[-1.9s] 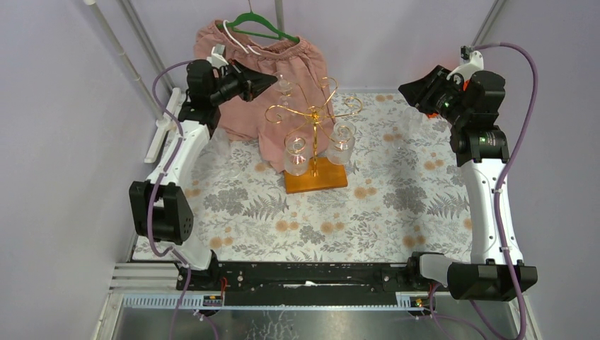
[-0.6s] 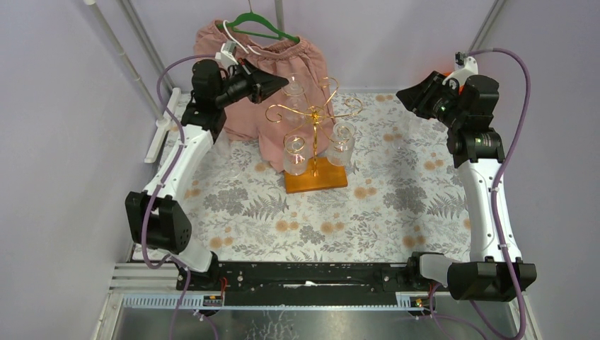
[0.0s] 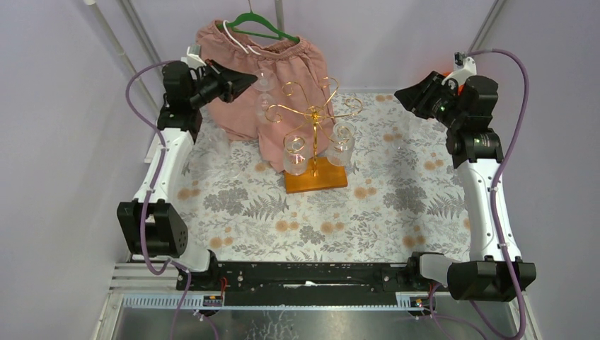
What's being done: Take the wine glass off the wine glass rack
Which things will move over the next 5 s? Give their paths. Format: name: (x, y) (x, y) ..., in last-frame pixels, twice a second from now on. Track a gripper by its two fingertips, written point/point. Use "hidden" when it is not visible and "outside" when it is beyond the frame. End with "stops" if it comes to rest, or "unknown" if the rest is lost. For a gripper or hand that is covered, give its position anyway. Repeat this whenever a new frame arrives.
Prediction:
clear wine glass: (266, 98) (265, 62) (281, 59) (305, 72) (309, 77) (308, 79) (304, 81) (308, 83) (315, 82) (325, 89) (362, 80)
robot's left gripper: (255, 75)/(255, 75) (243, 35)/(243, 35) (240, 44)/(240, 44) (263, 60)/(263, 60) (265, 63)/(265, 63) (262, 66)/(262, 66) (265, 66)/(265, 66) (264, 69)/(264, 69) (263, 66)/(263, 66) (277, 65)/(268, 65) (269, 48)/(271, 45)
robot's right gripper: (397, 93)/(402, 95) (393, 100)/(398, 102) (381, 87)/(382, 88) (367, 76)/(359, 77) (357, 80)/(348, 80) (355, 81)/(346, 80) (332, 83)/(323, 84) (337, 80)/(329, 80) (342, 80)/(338, 80) (348, 86)/(344, 86) (365, 101)/(364, 99)

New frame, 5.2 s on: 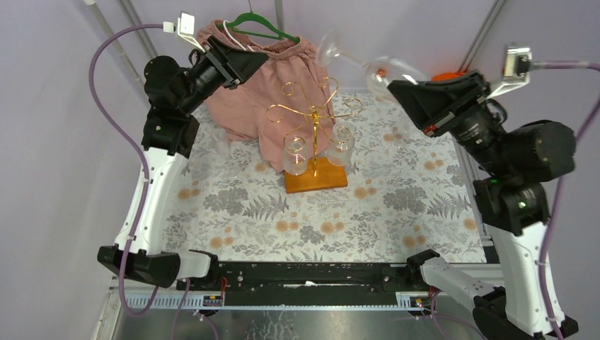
clear wine glass: (381, 72) (402, 66) (379, 90) (371, 107) (366, 118) stops
robot's left gripper: (259, 56)/(265, 52) (243, 74)/(254, 69) (233, 83)/(247, 78) (238, 93)/(252, 88) (241, 95)/(255, 91) (241, 95)/(255, 90) (241, 95)/(256, 91) (243, 97)/(257, 93) (248, 100)/(261, 95) stops
robot's right gripper: (390, 79)/(391, 78) (392, 51)/(395, 52) (376, 80)/(380, 81) (363, 106)/(366, 106) (361, 118)/(364, 118) (360, 120)/(363, 120) (357, 120)/(366, 121) (364, 98)/(374, 99) (376, 107)/(386, 109) (356, 116)/(361, 119) (354, 120)/(358, 122)

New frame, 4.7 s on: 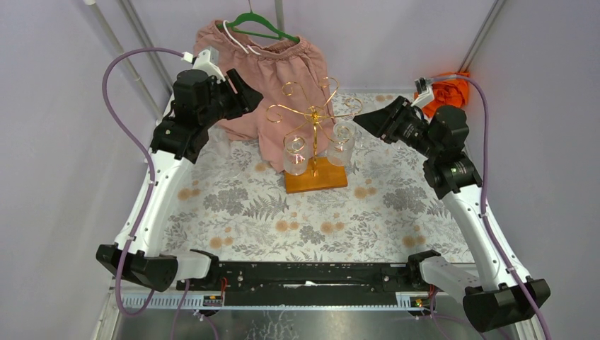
robot's right gripper: (355, 117)/(360, 119) (353, 122)/(357, 124) (350, 123)/(354, 125) (350, 128)/(352, 130) (350, 128)/(351, 129) (350, 127)/(350, 127) (351, 127)/(351, 128) (352, 128)/(352, 129) (352, 129)/(352, 130) (345, 132)/(345, 133) (339, 129)/(340, 129)

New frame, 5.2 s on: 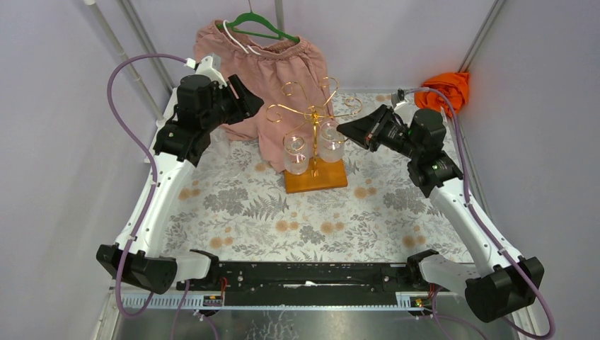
clear wine glass: (330, 142) (334, 134) (337, 132) (344, 132) (353, 132) (347, 118) (342, 104) (331, 96) (314, 92) (288, 101) (269, 106)
robot's left gripper: (249, 105)/(262, 100) (249, 105)/(262, 100) (249, 105)/(262, 100) (249, 105)/(262, 101) (249, 105)/(263, 101) (254, 105)/(267, 101) (276, 100)/(282, 101) (268, 98)/(262, 104) (265, 99)/(258, 108) (265, 100)/(257, 109) (262, 109)/(254, 121)
robot's right gripper: (338, 126)/(339, 127) (340, 118)/(340, 119) (342, 116)/(342, 117) (349, 114)/(350, 115) (361, 120)/(362, 121) (375, 125)/(375, 125) (358, 95)/(358, 95) (359, 80)/(358, 80) (340, 80)/(339, 80) (310, 88)/(309, 88) (294, 91)/(293, 91)

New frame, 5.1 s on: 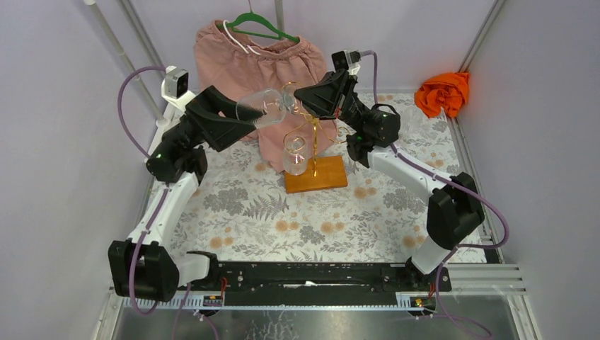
clear wine glass: (267, 107) (264, 111) (251, 102) (243, 96) hidden hidden (178, 153) (186, 161) (188, 165) (191, 166) (194, 166)
robot's left gripper: (261, 111)/(253, 122) (256, 120)/(256, 121) (250, 117)/(250, 118) (232, 90)/(233, 90) (186, 87)/(188, 86) (172, 121)/(174, 120) (188, 142)/(189, 141) (193, 148)/(194, 147) (190, 158)/(192, 157) (196, 165)/(197, 164) (198, 165)/(199, 164)
robot's right gripper: (295, 90)/(294, 91) (293, 93)/(292, 94) (295, 96)/(281, 99) (297, 109)/(281, 111) (320, 109)/(329, 105) (339, 117)/(360, 117) (345, 116)/(368, 115) (345, 117)/(368, 116) (337, 119)/(359, 118) (333, 119)/(355, 118) (332, 119)/(353, 118)

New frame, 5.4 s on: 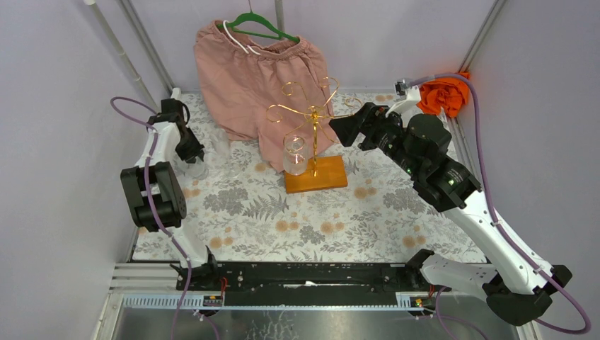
robot's left gripper: (197, 161)/(200, 159) (196, 160)/(200, 158) (187, 139)/(193, 135) (221, 100)/(228, 96) (254, 114)/(259, 111) (271, 128)/(277, 126) (287, 145)/(293, 143) (282, 147)/(289, 145) (283, 147)/(290, 146) (289, 149)/(293, 148) (288, 149)/(292, 148)
robot's right gripper: (331, 121)/(352, 120) (331, 122)/(352, 121) (330, 123)/(351, 122) (331, 123)/(351, 122) (310, 145)/(322, 145) (309, 147)/(319, 147) (305, 146)/(316, 147) (301, 144)/(309, 145) (298, 141)/(302, 142) stops

